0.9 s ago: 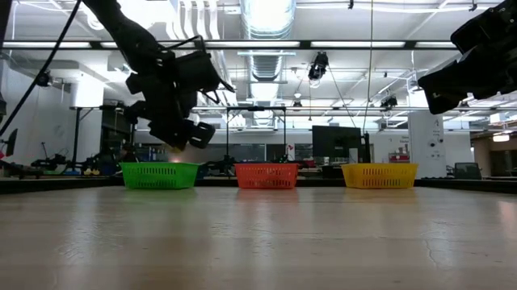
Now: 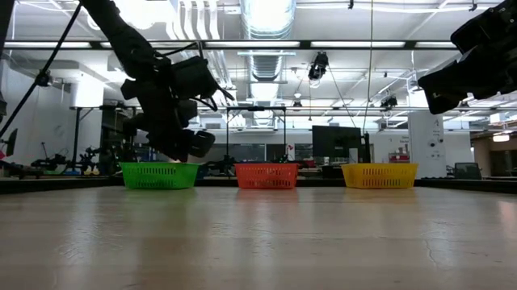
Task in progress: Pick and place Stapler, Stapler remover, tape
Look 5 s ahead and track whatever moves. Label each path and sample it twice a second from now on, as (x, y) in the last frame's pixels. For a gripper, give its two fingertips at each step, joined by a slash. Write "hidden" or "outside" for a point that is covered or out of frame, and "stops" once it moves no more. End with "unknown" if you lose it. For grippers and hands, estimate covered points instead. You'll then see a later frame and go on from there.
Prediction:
green plastic basket: (160, 176) (166, 176) (173, 176) (172, 176) (167, 176) stops
robot's left gripper: (178, 156)/(185, 159) (194, 141)/(195, 141) (220, 140)/(220, 140) (202, 168)/(202, 168) (206, 163)/(206, 163) (230, 102)/(230, 102) (185, 74)/(185, 74) (159, 69)/(158, 67) (154, 86)/(154, 85) (153, 94)/(152, 93) (154, 94)/(153, 93)
robot's right gripper: (421, 85)/(421, 85) (421, 85)/(421, 85) (421, 85)/(421, 85) (421, 85)/(421, 85) (421, 85)/(421, 85) (421, 85)/(421, 85) (421, 84)/(421, 84) (428, 67)/(428, 67) stops

